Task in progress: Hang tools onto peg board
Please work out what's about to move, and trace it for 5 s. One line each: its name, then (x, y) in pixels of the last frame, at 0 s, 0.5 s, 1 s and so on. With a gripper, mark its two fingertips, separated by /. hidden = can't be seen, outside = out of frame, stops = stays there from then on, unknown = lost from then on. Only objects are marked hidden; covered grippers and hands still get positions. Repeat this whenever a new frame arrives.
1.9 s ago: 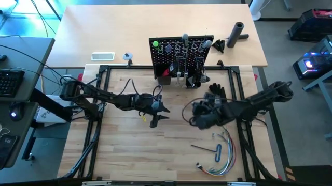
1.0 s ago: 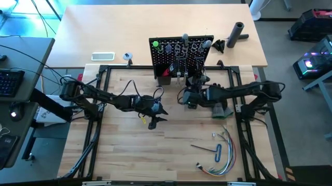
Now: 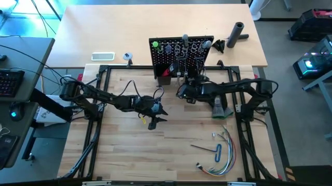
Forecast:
robot's left gripper: (168, 115)/(167, 121) (168, 115)/(167, 121) (168, 116)/(167, 121) (168, 116)/(167, 121) (171, 120)/(170, 126) (186, 127)/(184, 133) (193, 129)/(192, 134) (192, 129)/(191, 135) (194, 130)/(193, 135) (192, 129)/(191, 135) (192, 126)/(192, 133)
robot's right gripper: (191, 86)/(192, 85) (191, 87)/(192, 84) (189, 89)/(191, 85) (190, 106)/(191, 102) (208, 131)/(208, 126) (218, 140)/(219, 136) (218, 140)/(219, 136) (212, 137)/(212, 135) (208, 136)/(208, 135) (203, 135)/(203, 134) (202, 136)/(202, 135)

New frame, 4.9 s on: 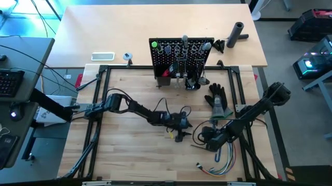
robot's left gripper: (192, 127)/(192, 134) (192, 127)/(191, 134) (193, 129)/(191, 136) (193, 127)/(192, 134) (192, 127)/(191, 134) (191, 128)/(191, 131) (194, 119)/(193, 122) (197, 90)/(197, 92) (195, 84)/(195, 87) (194, 85)/(194, 89) (193, 83)/(193, 87)
robot's right gripper: (202, 136)/(202, 135) (202, 136)/(202, 135) (199, 133)/(199, 132) (197, 133)/(197, 132) (195, 132)/(195, 131) (195, 133)/(196, 132) (201, 137)/(201, 136) stops

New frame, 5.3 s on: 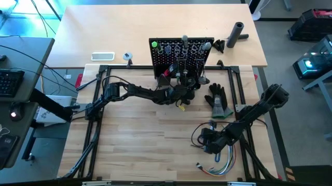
robot's left gripper: (194, 83)/(194, 87) (198, 95)/(198, 99) (198, 108)/(198, 112) (197, 123)/(196, 128) (196, 125)/(195, 129) (196, 125)/(195, 129) (191, 123)/(190, 127) (184, 123)/(184, 127) stops
robot's right gripper: (199, 138)/(200, 136) (205, 135)/(205, 133) (218, 135)/(218, 132) (223, 134)/(223, 130) (224, 135)/(224, 131) (223, 134)/(223, 131) (221, 132)/(221, 131) (205, 118)/(205, 116) (197, 97)/(197, 95) (193, 88)/(193, 87) (191, 86)/(193, 84)

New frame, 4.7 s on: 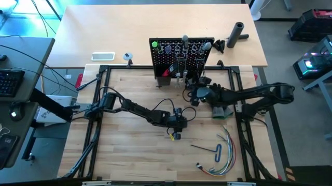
robot's left gripper: (183, 124)/(182, 128) (183, 124)/(183, 128) (183, 124)/(183, 129) (184, 127)/(183, 131) (186, 129)/(186, 134) (187, 130)/(187, 134) (188, 132)/(187, 136) stops
robot's right gripper: (191, 87)/(192, 86) (191, 86)/(193, 83) (189, 98)/(191, 93) (197, 135)/(197, 130) (206, 161)/(207, 156) (207, 172)/(209, 168) (209, 172)/(213, 169) (210, 173)/(214, 170) (210, 162)/(214, 159) (211, 166)/(214, 162) (208, 162)/(212, 156)

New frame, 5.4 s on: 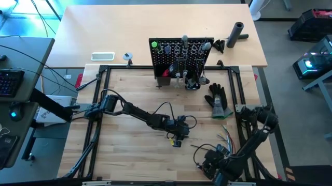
robot's left gripper: (189, 132)/(189, 137) (189, 132)/(188, 137) (189, 132)/(188, 137) (189, 132)/(188, 137) (188, 132)/(188, 137) (185, 132)/(184, 136) (183, 124)/(183, 128) (181, 107)/(181, 109) (177, 106)/(176, 109) (166, 106)/(166, 108) (161, 107)/(161, 110)
robot's right gripper: (206, 163)/(211, 156) (208, 160)/(210, 158) (208, 160)/(212, 154) (208, 158)/(210, 155) (207, 156)/(209, 153) (202, 131)/(204, 128) (198, 114)/(201, 112) (195, 108)/(197, 105) (187, 111)/(187, 108) (189, 109)/(188, 106) (194, 105)/(194, 102)

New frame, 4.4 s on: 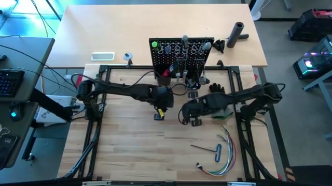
robot's left gripper: (168, 106)/(167, 109) (163, 106)/(163, 108) (163, 115)/(163, 118) (167, 122)/(166, 125) (167, 126)/(166, 129) (168, 126)/(167, 129) (168, 126)/(167, 129) (168, 126)/(167, 129) (168, 126)/(167, 129) (169, 130)/(168, 133) (178, 133)/(177, 135)
robot's right gripper: (188, 111)/(187, 107) (194, 105)/(194, 102) (190, 93)/(191, 90) (191, 84)/(193, 81) (190, 84)/(193, 81) (190, 85)/(192, 82) (188, 87)/(192, 82) (184, 96)/(187, 91) (184, 111)/(185, 104) (191, 129)/(191, 122) (198, 136)/(198, 130)

